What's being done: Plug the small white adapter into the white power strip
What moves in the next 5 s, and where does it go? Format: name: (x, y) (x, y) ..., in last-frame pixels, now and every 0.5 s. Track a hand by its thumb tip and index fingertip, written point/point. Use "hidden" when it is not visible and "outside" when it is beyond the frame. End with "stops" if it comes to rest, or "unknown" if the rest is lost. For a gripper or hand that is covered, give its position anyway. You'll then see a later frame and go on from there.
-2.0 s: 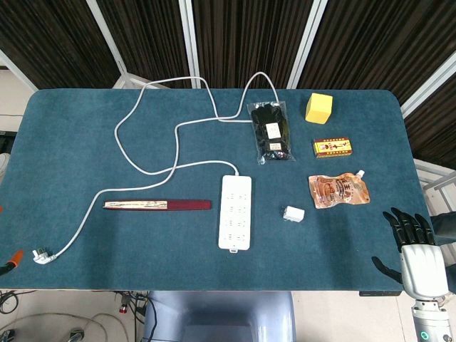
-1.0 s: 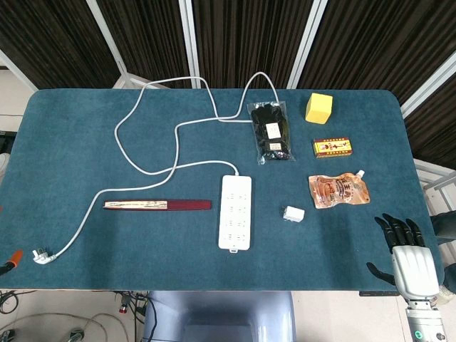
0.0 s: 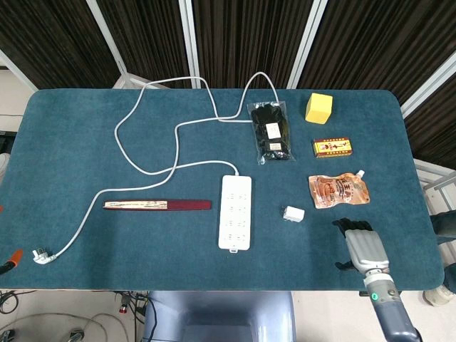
small white adapter: (294, 214) (294, 214) (294, 214) (294, 214) (290, 213) (284, 210) stops
right robot hand: (336, 264)/(333, 222) (321, 260)/(318, 220) (313, 258)/(311, 218) (309, 255)/(307, 216) (303, 253)/(299, 214) (295, 247)/(291, 208) (288, 236)/(285, 197) (285, 221)/(291, 184) (280, 217)/(290, 184) (278, 219)/(285, 194) (279, 214)/(283, 198)

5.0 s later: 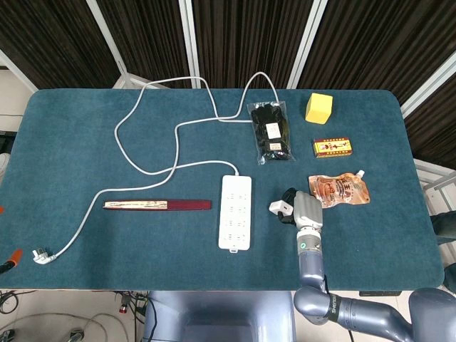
small white adapter: (281, 209) (281, 209) (281, 209) (279, 209) (275, 208) (266, 204) (256, 204) (245, 198) (235, 195) (235, 191) (239, 188)
right robot hand: (279, 214)/(283, 198) (276, 216)/(280, 199) (275, 215)/(280, 200) (274, 214)/(278, 200) (270, 213)/(274, 198) (262, 210)/(264, 194) (252, 212)/(252, 194) (241, 206)/(242, 189) (232, 203)/(232, 186) (232, 199)/(231, 182) (234, 195)/(234, 179)

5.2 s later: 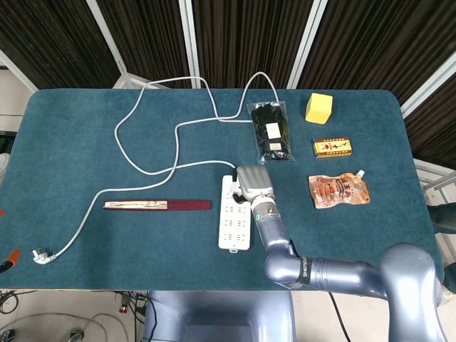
robot's right hand: (244, 186) (246, 186) (249, 187) (249, 188) (249, 189) (250, 189) (250, 190) (249, 191) (247, 192) (247, 194) (247, 197)

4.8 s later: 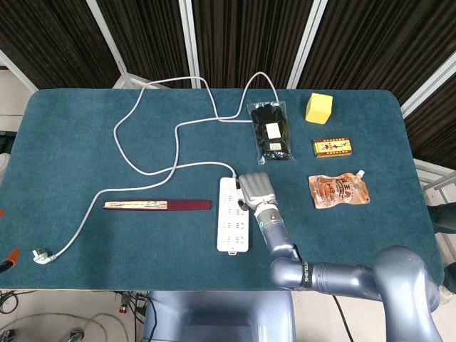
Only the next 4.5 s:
right robot hand: (239, 202)/(239, 187) (238, 202)/(237, 187) (238, 203)/(237, 187) (238, 204)/(237, 188) (237, 207)/(236, 191) (243, 210)/(239, 190) (251, 216)/(243, 174) (276, 216)/(271, 170) (333, 240)/(336, 192) (368, 257)/(375, 212)

